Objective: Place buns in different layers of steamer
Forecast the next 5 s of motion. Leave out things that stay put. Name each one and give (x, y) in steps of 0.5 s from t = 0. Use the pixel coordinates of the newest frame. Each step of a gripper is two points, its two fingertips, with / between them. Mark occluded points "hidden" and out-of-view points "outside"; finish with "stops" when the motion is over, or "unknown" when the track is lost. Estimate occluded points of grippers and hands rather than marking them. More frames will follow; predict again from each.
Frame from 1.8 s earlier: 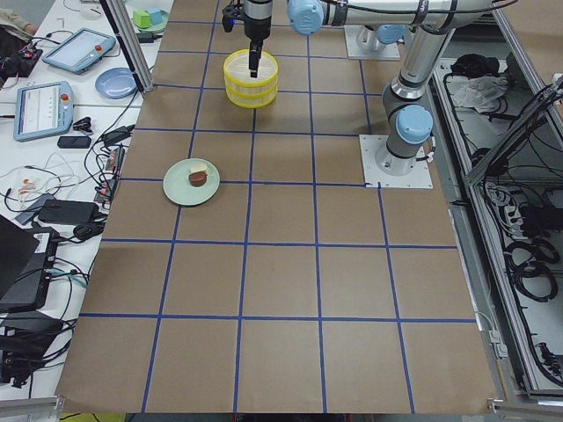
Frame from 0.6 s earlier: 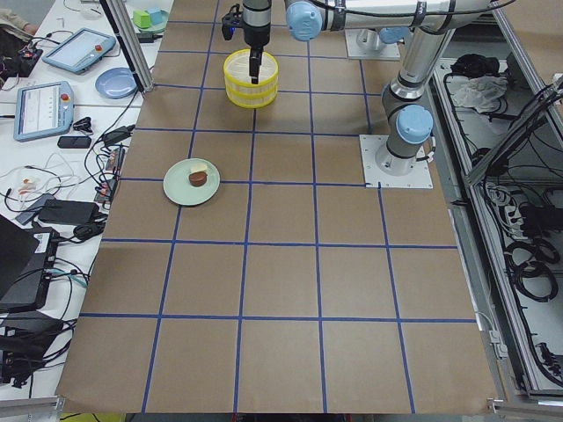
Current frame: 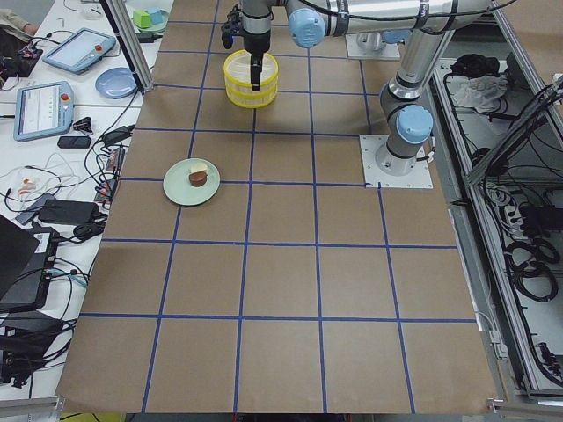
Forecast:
white bun: (199, 168) (199, 168) (199, 168) (199, 168) (199, 168) (199, 168) (200, 166) (200, 165) (202, 154) (207, 103) (220, 90)
yellow steamer layer: (251, 71) (254, 54) (256, 38) (260, 25) (264, 18) (266, 13) stops
robot's left gripper: (256, 92)/(258, 75) (249, 107)/(251, 89) (216, 137)/(222, 119) (196, 162)/(211, 147) (192, 171)/(210, 157) (190, 172)/(210, 161) (195, 173)/(208, 167) (198, 170)/(202, 168) (196, 155)/(198, 153) (206, 103)/(206, 101) (232, 75)/(232, 73)
robot's right gripper: (256, 62)/(258, 50) (256, 56)/(257, 54) (256, 32)/(256, 31) (262, 4)/(262, 3) outside outside outside outside stops

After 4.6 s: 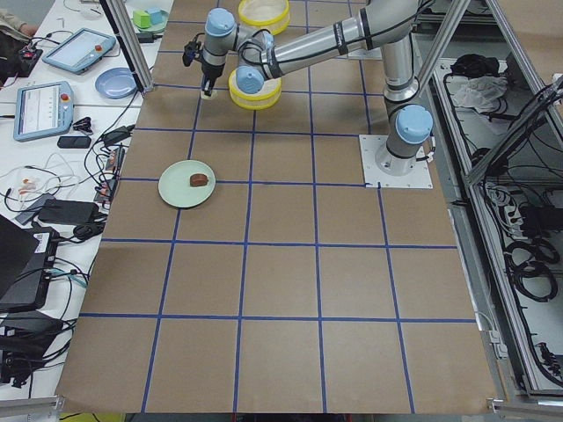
white bun: (208, 94) (223, 89) (237, 83) (248, 79) hidden hidden hidden hidden hidden hidden hidden
brown bun: (199, 180) (199, 180) (199, 180) (199, 180) (199, 180) (199, 180) (199, 180) (199, 180) (199, 180) (200, 150) (201, 117)
yellow steamer layer: (264, 13) (263, 13) (261, 14) (260, 16) (258, 28) (257, 40) (256, 65) (256, 69) stops
robot's left gripper: (210, 93)/(210, 92) (235, 73)/(235, 71) (247, 74)/(247, 67) (249, 83)/(248, 65) (235, 107)/(237, 90) (220, 145)/(219, 127) (203, 171)/(199, 152) (197, 182)/(193, 163) (200, 187)/(196, 173) (196, 183)/(195, 179) (193, 148)/(191, 145)
robot's right gripper: outside (262, 0)/outside (260, 2)/(260, 1) (258, 3)/(258, 1) (256, 10)/(256, 8) (262, 36)/(262, 34) (262, 51)/(263, 50) (259, 54)/(259, 52) (258, 57)/(259, 56) (251, 45)/(253, 36) (263, 0)/outside

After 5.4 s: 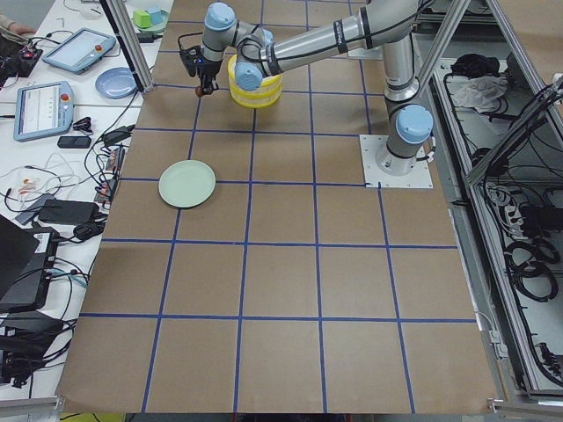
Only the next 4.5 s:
brown bun: (202, 90) (224, 72) (238, 61) stops
robot's left gripper: (203, 97)/(201, 95) (228, 68)/(227, 66) (243, 65)/(240, 59) (247, 68)/(237, 51) (230, 81)/(224, 62) (226, 97)/(225, 77) (246, 92)/(247, 73) (261, 80)/(263, 62) (275, 67)/(278, 49) (280, 71)/(282, 53)

